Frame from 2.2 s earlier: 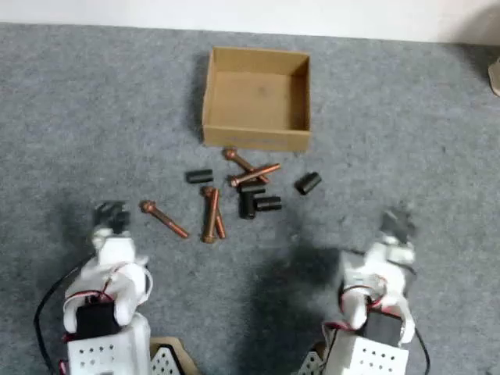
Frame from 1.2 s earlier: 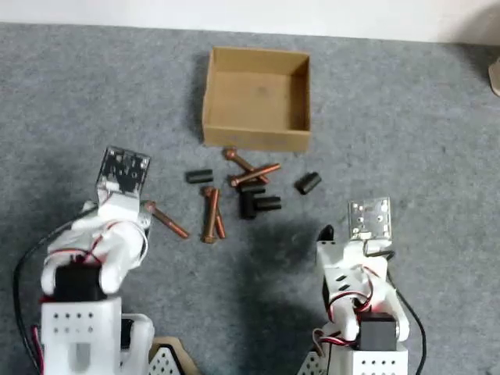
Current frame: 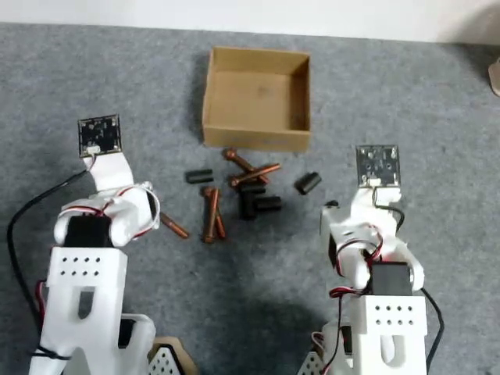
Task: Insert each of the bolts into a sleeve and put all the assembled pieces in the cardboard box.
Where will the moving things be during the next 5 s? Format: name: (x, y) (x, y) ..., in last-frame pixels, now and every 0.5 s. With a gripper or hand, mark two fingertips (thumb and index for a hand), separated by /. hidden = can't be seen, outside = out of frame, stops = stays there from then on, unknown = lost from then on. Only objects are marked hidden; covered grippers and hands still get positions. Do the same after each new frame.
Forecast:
copper bolt: (164, 219) (164, 219) (164, 219) (164, 219) (161, 223) (159, 224) (158, 224) stops
left gripper: (130, 198)/(142, 194) (134, 202)/(178, 173) (141, 215)/(166, 192) (145, 227)/(160, 209) (146, 231)/(160, 215) (147, 228)/(158, 217) (147, 227)/(157, 218) stops
right gripper: (334, 202)/(365, 202) (334, 196)/(366, 197) (334, 195)/(366, 196) (334, 195)/(366, 195) (334, 197)/(366, 198) (315, 198)/(346, 194) (302, 193)/(331, 184) (294, 185)/(320, 170) (284, 192)/(304, 172) (274, 212)/(284, 187) (270, 214)/(273, 191)

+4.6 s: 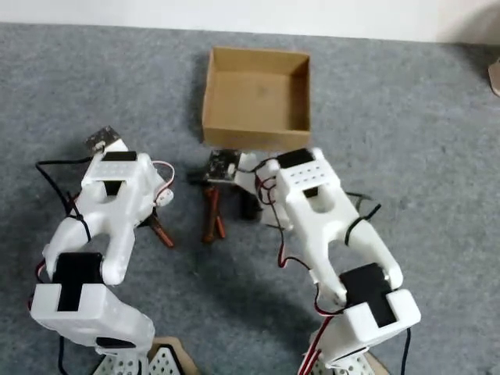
copper bolt: (154, 224) (154, 224) (153, 223) (150, 221) (148, 215) (150, 205) (159, 198) (178, 196) (198, 193) (208, 186) (213, 177)
black sleeve: hidden hidden hidden hidden hidden hidden (286, 204) (283, 212) (280, 220) (276, 214) (272, 199)
black sleeve: (248, 205) (246, 206) (244, 206) (240, 206) (235, 206) stops
left gripper: (145, 225)/(155, 217) (145, 224)/(155, 216) (144, 222)/(155, 215) (142, 217)/(155, 213) (142, 207)/(155, 206) (144, 197)/(157, 197) (153, 189)/(166, 190) (172, 185)/(186, 186) (191, 181)/(205, 182) (202, 173)/(217, 173) (209, 164)/(224, 162)
right gripper: (273, 215)/(280, 189) (269, 214)/(271, 192) (266, 213)/(267, 194) (264, 207)/(268, 192) (266, 202)/(275, 189) (275, 205)/(287, 195) (279, 211)/(293, 202) (277, 219)/(290, 210) (274, 227)/(288, 218) (270, 218)/(284, 210) (264, 199)/(279, 191)

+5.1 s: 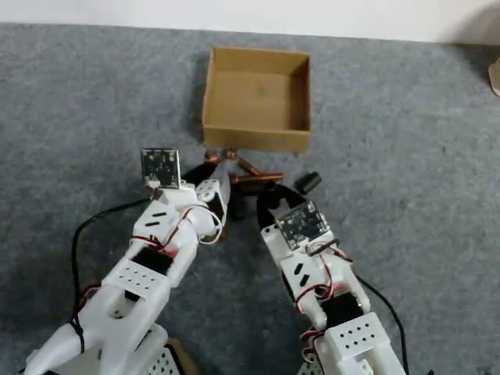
copper bolt: (214, 175) (239, 163) (237, 155) (251, 172) (253, 174) (251, 174) (249, 172) (247, 171) (248, 172) (249, 171) (249, 167)
black sleeve: (271, 196) (271, 196) (271, 196) (271, 196) (269, 197) (267, 199) (263, 202) (262, 207) stops
left gripper: (210, 162)/(225, 159) (234, 152)/(248, 150) (226, 144)/(241, 140) (240, 161)/(256, 158) (242, 163)/(258, 161) (240, 163)/(257, 160) (238, 161)/(255, 158) (236, 159)/(253, 157) (238, 161)/(255, 158) (238, 160)/(255, 157) (239, 156)/(255, 153)
right gripper: (263, 195)/(278, 187) (263, 195)/(278, 187) (263, 195)/(278, 187) (263, 196)/(277, 187) (261, 197)/(275, 188) (258, 199)/(273, 189) (255, 202)/(270, 192) (253, 206)/(268, 196) stops

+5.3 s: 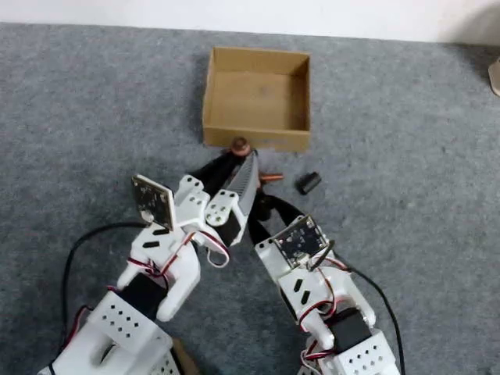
copper bolt: (249, 165) (238, 163) (245, 171) (245, 175) (253, 179) (254, 185) (255, 192) (258, 202) (262, 209) (267, 210) (275, 209)
black sleeve: (262, 208) (261, 207) (261, 207) (261, 207) (262, 208) (262, 208) (262, 209) (262, 209) (263, 209) (266, 209) (273, 206)
left gripper: (239, 154)/(255, 151) (227, 151)/(243, 147) (234, 159)/(251, 155) (235, 163)/(252, 159) (242, 166)/(259, 163) (243, 172)/(260, 170) (244, 180)/(260, 178) (246, 188)/(262, 186) (246, 187)/(272, 187) (242, 182)/(271, 186) (231, 174)/(259, 178)
right gripper: (252, 206)/(268, 197) (252, 206)/(268, 197) (252, 206)/(268, 197) (252, 206)/(268, 197) (254, 206)/(270, 197) (254, 207)/(269, 197) (253, 207)/(269, 198) (254, 208)/(270, 198) (255, 209)/(272, 200) (258, 207)/(275, 198) (264, 203)/(281, 195)

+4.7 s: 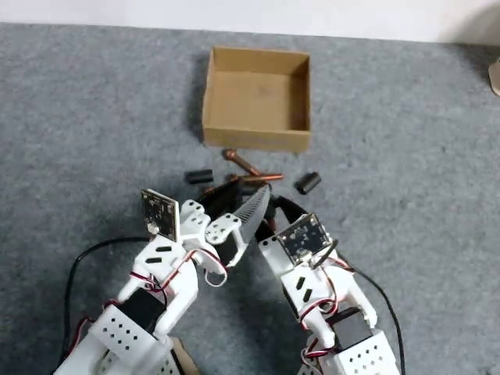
copper bolt: (269, 211) (278, 208) (284, 212) (288, 216) (290, 222) (294, 234) (301, 215) (293, 170) (296, 137) (299, 104) (302, 70)
black sleeve: (268, 209) (277, 204) (281, 208) (285, 212) (287, 217) (290, 230) (297, 213) hidden hidden hidden hidden
left gripper: (240, 180)/(269, 184) (226, 171)/(252, 174) (205, 166)/(232, 164) (196, 182)/(225, 177) (195, 185)/(207, 183) (191, 183)/(197, 183) (190, 183)/(196, 183) (191, 188)/(198, 187) (192, 191)/(198, 190) (192, 193)/(199, 193) (193, 195)/(199, 195)
right gripper: (260, 206)/(277, 197) (267, 201)/(284, 193) (271, 204)/(288, 197) (275, 209)/(291, 201) (277, 215)/(293, 207) (280, 231)/(296, 223) (284, 223)/(299, 212) (284, 178)/(297, 166) (289, 145)/(299, 132) (294, 112)/(302, 97) (299, 79)/(304, 63)

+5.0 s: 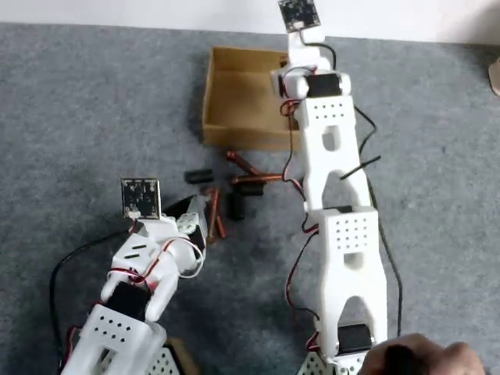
copper bolt: (302, 70) (308, 87) (311, 105) (314, 111) (332, 120) stops
cardboard box: (257, 99) (257, 99) (263, 97) (270, 102) (294, 112) stops
left gripper: (193, 195)/(199, 195) (193, 195)/(199, 195) (193, 195)/(199, 195) (193, 195)/(199, 195) (193, 196)/(199, 195) (194, 197)/(200, 197) (194, 196)/(200, 196) (181, 187)/(187, 187) (177, 194)/(183, 194) (189, 209)/(196, 208) (197, 220)/(204, 218)
right gripper: (299, 79)/(304, 63) (305, 95)/(309, 80) (307, 112)/(312, 97) (304, 123)/(316, 95) (306, 124)/(318, 92) (314, 101)/(326, 75) (331, 99)/(345, 76) (346, 145)/(363, 112) (360, 121)/(378, 102) (344, 194)/(363, 182) (328, 232)/(353, 226)
hand on the right: (391, 373)/(362, 372) (387, 373)/(359, 371) (379, 373)/(351, 370) (371, 373)/(329, 343) (373, 373)/(331, 348) outside outside outside outside outside outside

